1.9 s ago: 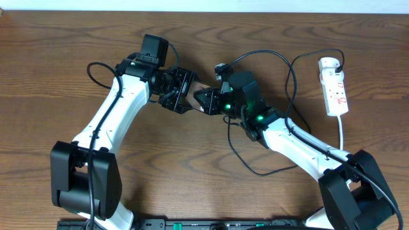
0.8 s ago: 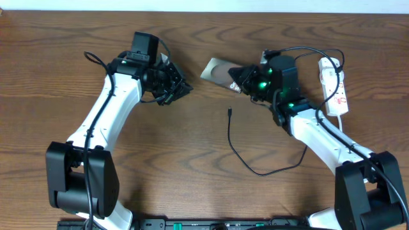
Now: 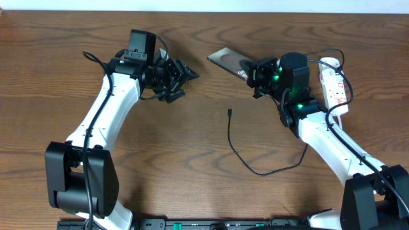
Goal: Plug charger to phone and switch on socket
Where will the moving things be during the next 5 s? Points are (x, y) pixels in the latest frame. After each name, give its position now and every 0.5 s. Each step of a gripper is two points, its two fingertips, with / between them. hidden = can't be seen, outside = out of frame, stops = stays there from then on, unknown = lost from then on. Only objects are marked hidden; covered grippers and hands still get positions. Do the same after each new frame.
Galaxy smartphone: (232, 64) (229, 64) (218, 64) (207, 63) (205, 63) (205, 63) (205, 63) (203, 62) (200, 60) (195, 59) (185, 58)
robot's left gripper: (186, 89)/(198, 75) (202, 78)/(209, 60) (205, 74)/(211, 58) (203, 71)/(208, 58) (204, 66)/(206, 59) (205, 62)/(205, 60) (204, 59)/(205, 57) (201, 56)/(203, 52) (198, 50)/(199, 49) (195, 48)/(196, 47) (176, 44)/(177, 43)
robot's right gripper: (242, 63)/(242, 63) (233, 62)/(233, 63) (216, 63)/(216, 63) (210, 61)/(210, 62) (209, 64)/(209, 64) (210, 63)/(210, 64) (211, 63)/(211, 64) (208, 62)/(208, 62) (203, 62)/(203, 63) (198, 65)/(200, 72) (226, 52)/(233, 57)

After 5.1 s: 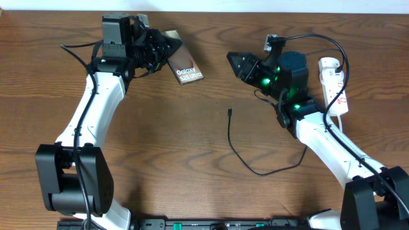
Galaxy smartphone: (182, 57) (186, 62) (185, 60) (184, 58) (182, 62) (181, 66) (181, 66) (181, 66) (181, 66) (181, 56) (182, 46)
black charger cable: (286, 115) (286, 115) (286, 115) (286, 115) (286, 115) (286, 115) (285, 115) (283, 112) (281, 110) (278, 107) (275, 105)
robot's left gripper: (179, 44)/(179, 43) (189, 48)/(189, 47) (186, 43)/(186, 43) (186, 44)/(186, 44) (185, 52)/(185, 51) (189, 53)/(189, 52) (189, 53)/(189, 53) (189, 54)/(189, 53) (189, 54)/(189, 53) (188, 40)/(188, 39) (187, 32)/(187, 31)
robot's right gripper: (228, 56)/(236, 60) (234, 87)/(238, 88) (235, 93)/(240, 94) (231, 102)/(234, 103) (228, 113)/(231, 113) (228, 114)/(231, 114) (226, 116)/(230, 116) (228, 116)/(228, 116) (219, 100)/(219, 100) (212, 98)/(212, 98) (208, 92)/(208, 92)

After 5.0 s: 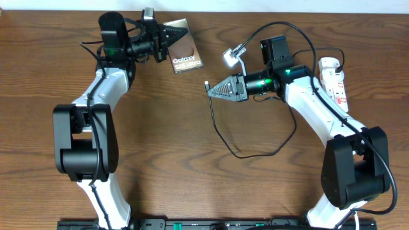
Galaxy smartphone: (182, 46) (189, 45) (189, 47) (193, 49) (194, 50) (194, 50) (194, 50) (194, 50) (193, 49) stops
robot's left gripper: (187, 32)/(187, 31) (192, 30)/(192, 29) (193, 32)/(193, 31) (197, 33)/(197, 33) (200, 35)/(200, 34) (200, 35)/(200, 34) (200, 35)/(200, 34) (200, 35)/(200, 34) (199, 34)/(199, 34) stops
robot's right gripper: (208, 92)/(208, 92) (201, 91)/(201, 91) (200, 90)/(200, 90) (200, 90)/(200, 90) (200, 89)/(200, 89) (201, 88)/(201, 88) (201, 88)/(201, 88) (201, 88)/(201, 88) (201, 87)/(201, 87) (200, 84)/(200, 84) (197, 84)/(197, 84)

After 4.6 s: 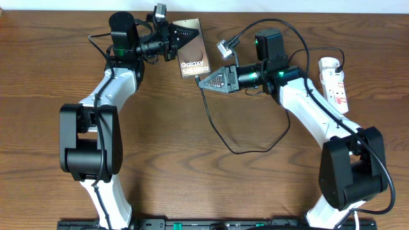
Galaxy smartphone: (192, 48) (191, 47) (190, 46) (191, 48) (193, 54) (195, 60) (194, 69) (189, 83) (187, 93) (188, 98) (188, 93)
black charger cable: (271, 102) (270, 101) (269, 101) (268, 101) (268, 104) (268, 107) (268, 110) (268, 114) stops
robot's left gripper: (197, 33)/(197, 33) (197, 32)/(197, 31) (196, 30)/(196, 30) (200, 33)/(200, 33) (202, 35)/(202, 35) (205, 50)/(205, 50) (204, 56)/(204, 55) (195, 75)/(195, 74) (193, 83)/(194, 83) (194, 89)/(194, 89) (196, 82)/(197, 82)
robot's right gripper: (200, 84)/(200, 84) (197, 84)/(197, 84) (196, 80)/(196, 80) (200, 74)/(200, 74) (205, 66)/(207, 66) (230, 61)/(236, 64) (245, 56)/(253, 56) (295, 56)/(305, 58) (311, 63)/(321, 65) (308, 63)/(316, 65) (257, 68)/(266, 67)

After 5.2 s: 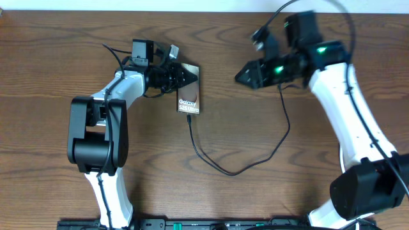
Galaxy smartphone: (189, 89) (189, 87) (189, 86) (190, 86) (189, 86) (188, 81) (164, 65) (150, 61) stops
black charger cable: (269, 116) (269, 116) (269, 116) (269, 116) (269, 116) (269, 116) (269, 116) (269, 116) (269, 116) (269, 115) (261, 110)
robot's left gripper: (195, 79)/(195, 78) (194, 77)/(195, 76) (195, 75)/(196, 75) (197, 75)/(197, 75) (198, 75)/(198, 75) (197, 75)/(198, 74) (166, 50)/(166, 50) (150, 47)/(150, 47) stops
robot's right gripper: (235, 81)/(245, 79) (214, 107)/(223, 106) (201, 117)/(209, 116) (190, 118)/(197, 117) (189, 116)/(194, 115) (187, 116)/(191, 116) (190, 120)/(198, 119) (184, 123)/(192, 119) (187, 126)/(191, 124) (192, 127)/(192, 127) (173, 106)/(173, 106)

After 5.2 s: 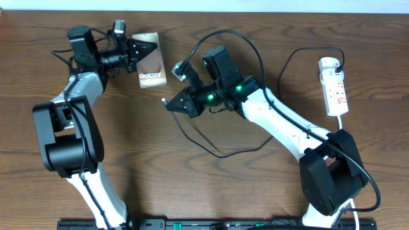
Galaxy smartphone: (150, 60) (152, 53) (154, 46) (156, 38) (155, 34) (155, 35) (155, 36) (160, 37) stops
black charger cable: (256, 107) (255, 104) (253, 101) (253, 98) stops
robot's left gripper: (157, 47)/(157, 46) (161, 44)/(161, 43) (157, 26)/(157, 26) (161, 21)/(161, 20) (160, 17)/(159, 17) (160, 18)/(160, 17) (161, 19)/(161, 19) (166, 20)/(166, 20) stops
robot's right gripper: (168, 107)/(168, 107) (167, 97)/(167, 97) (166, 88)/(166, 88) (169, 83)/(169, 83) (169, 82)/(169, 82) (169, 79)/(169, 79) stops

